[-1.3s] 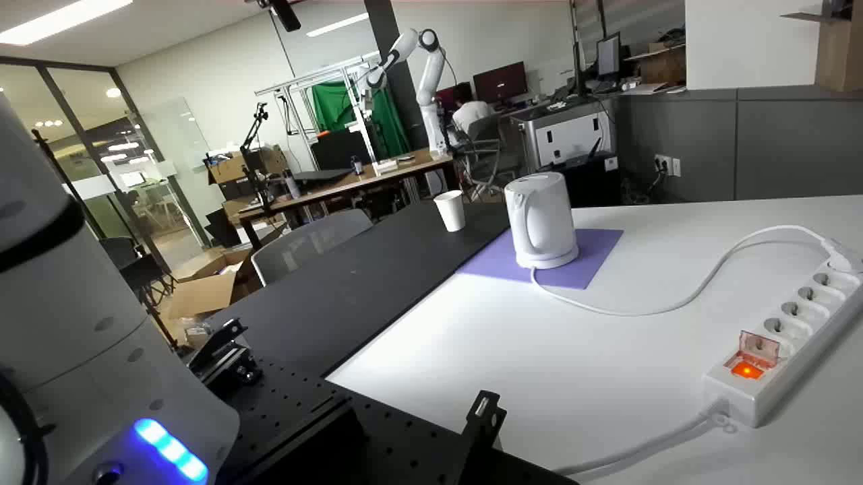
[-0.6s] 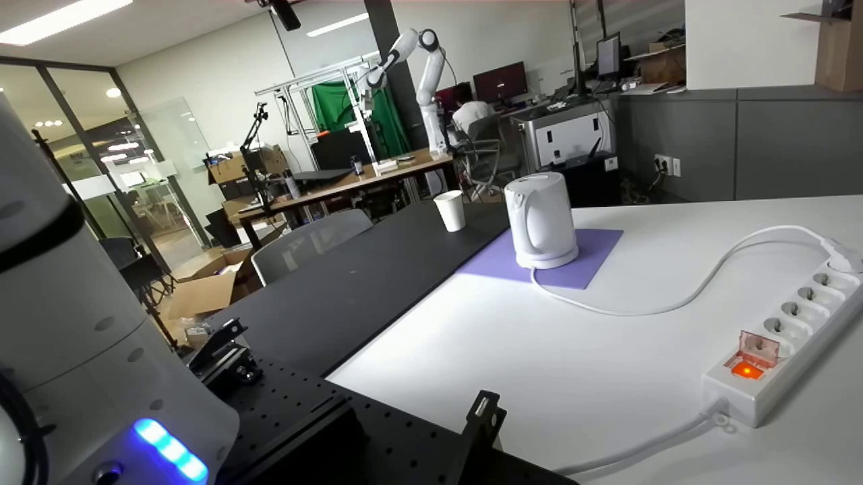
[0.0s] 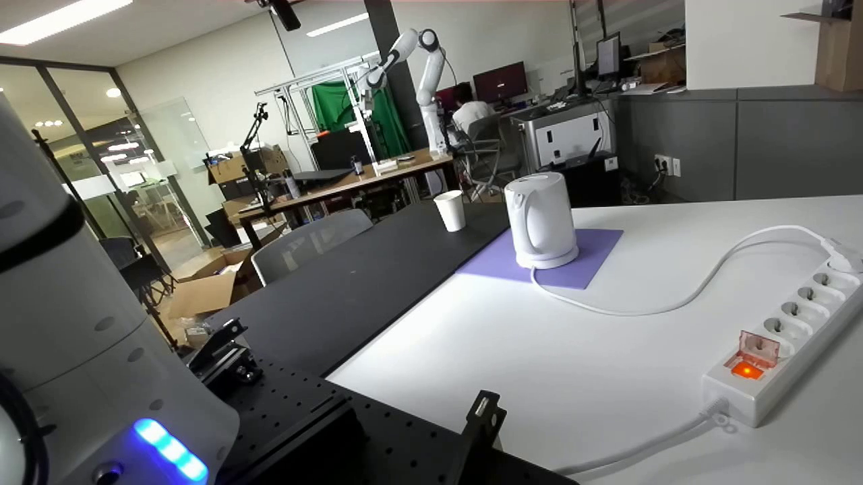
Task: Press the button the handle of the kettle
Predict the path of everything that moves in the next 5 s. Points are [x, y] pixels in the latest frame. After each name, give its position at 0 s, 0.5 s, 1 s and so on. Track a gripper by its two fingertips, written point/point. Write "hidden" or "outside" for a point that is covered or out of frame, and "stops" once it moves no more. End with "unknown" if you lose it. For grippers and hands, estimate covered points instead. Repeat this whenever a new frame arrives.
gripper: outside/[297, 25] [370, 39]/[341, 65] [411, 124]/[395, 131] [412, 139]/[408, 140] [412, 139]/[408, 140] [420, 136]/[420, 136] [468, 138]/[468, 138] [498, 158]/[498, 158] [521, 176]/[520, 176] [526, 191]/[526, 191] [525, 193]/[525, 193]

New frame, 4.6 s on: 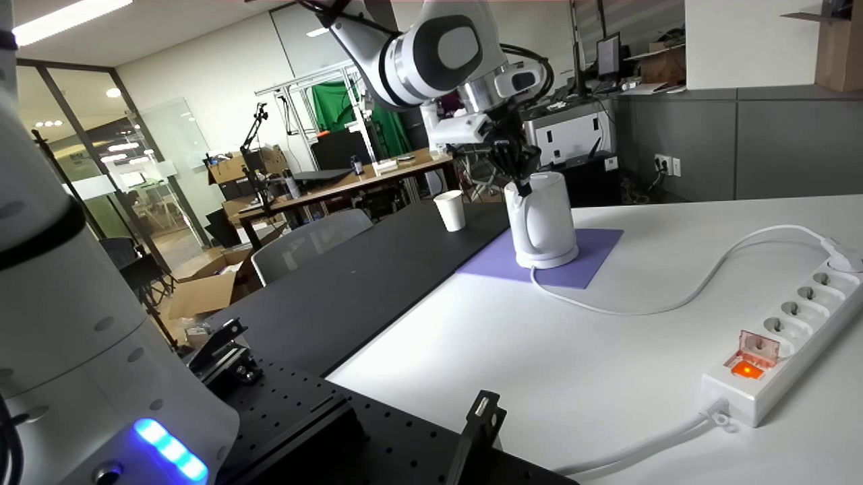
gripper: [527, 193]/[527, 192] [525, 192]/[524, 192] [524, 191]/[523, 191] [527, 194]/[526, 194] [521, 192]/[521, 192] [520, 190]/[520, 190] [523, 190]/[523, 190] [523, 185]/[523, 185] [501, 179]/[501, 179] [467, 157]/[460, 159] [458, 135]/[434, 143]

